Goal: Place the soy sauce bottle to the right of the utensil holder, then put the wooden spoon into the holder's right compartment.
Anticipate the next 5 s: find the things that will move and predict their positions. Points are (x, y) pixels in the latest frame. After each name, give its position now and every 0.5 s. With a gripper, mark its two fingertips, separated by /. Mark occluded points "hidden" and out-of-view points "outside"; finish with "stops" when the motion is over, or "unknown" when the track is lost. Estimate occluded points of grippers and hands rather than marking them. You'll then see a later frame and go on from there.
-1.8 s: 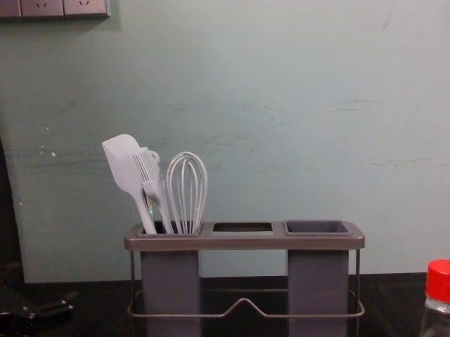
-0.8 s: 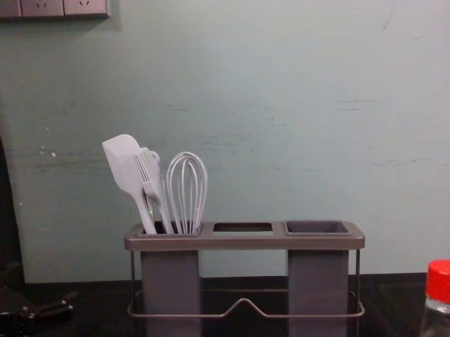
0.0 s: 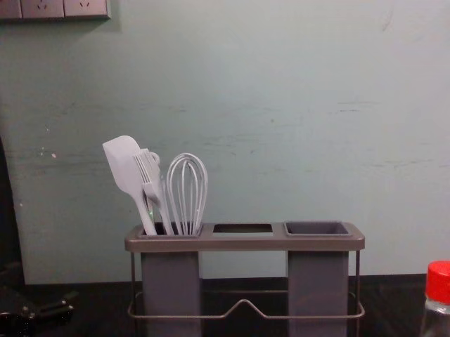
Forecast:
soy sauce bottle with red cap: (437, 309) (437, 309) (437, 309) (437, 309) (437, 309) (437, 306) (434, 297) (432, 289) (426, 284) (413, 283) (399, 283)
robot's right gripper: outside outside outside (439, 314)/outside (403, 298)/(448, 265) (404, 295)/(439, 269) (413, 283)/(431, 270) (414, 235)/(432, 224) (406, 218)/(425, 210) (395, 220)/(414, 215) (380, 223)/(399, 219)

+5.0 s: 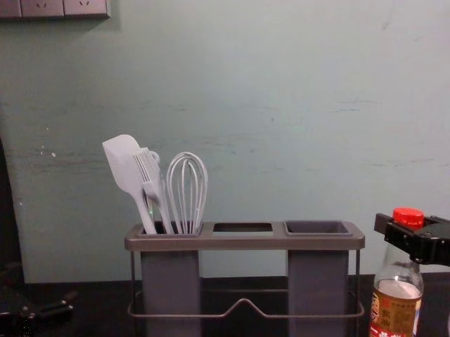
soy sauce bottle with red cap: (399, 283) (394, 283) (388, 283) (384, 283) stops
robot's right gripper: (380, 223)/(399, 219) (372, 214)/(400, 209) (386, 183)/(436, 175) (390, 195)/(439, 182) (356, 249)/(403, 220) outside/(351, 302) outside outside outside outside outside

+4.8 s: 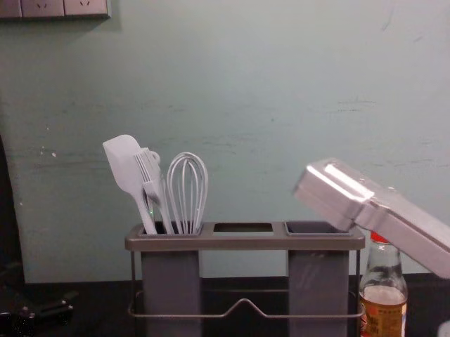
wooden spoon: hidden hidden hidden hidden hidden hidden hidden hidden (266, 330) (348, 258) (351, 238)
robot's right gripper: outside outside outside outside outside outside outside outside outside (276, 234)/(323, 195) (299, 167)/(345, 141)

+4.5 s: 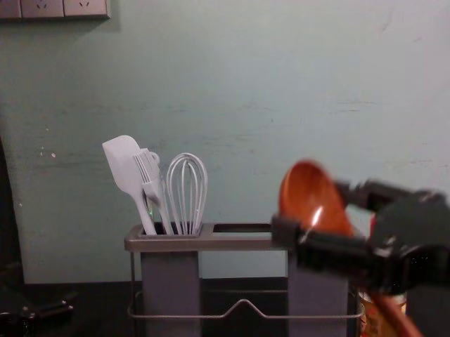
wooden spoon: (348, 258) (351, 238) (354, 218) (357, 195) (363, 158) (321, 115) (306, 112) (302, 126) (303, 158) (305, 185) (307, 195)
robot's right gripper: (276, 234)/(323, 195) (299, 167)/(345, 141) (288, 153)/(334, 130) (289, 152)/(334, 130) (309, 107)/(356, 92) (272, 66)/(313, 57) (254, 65)/(296, 57) (261, 69)/(306, 62) (259, 110)/(303, 101) (262, 138)/(306, 128) (265, 149)/(309, 138)

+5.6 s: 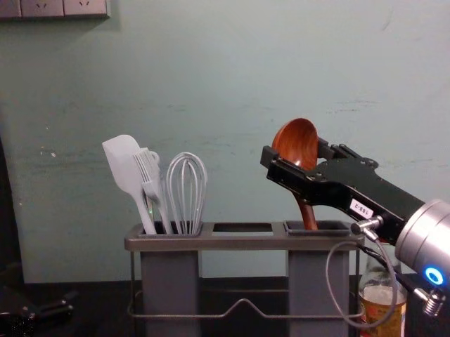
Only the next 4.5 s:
wooden spoon: (304, 201) (304, 222) (291, 223) stops
robot's right gripper: (266, 155)/(310, 144) (269, 153)/(316, 142) (283, 109)/(338, 100) (321, 93)/(378, 83) (385, 98)/(444, 86) (429, 152)/outside (432, 251)/outside (423, 272)/outside stops

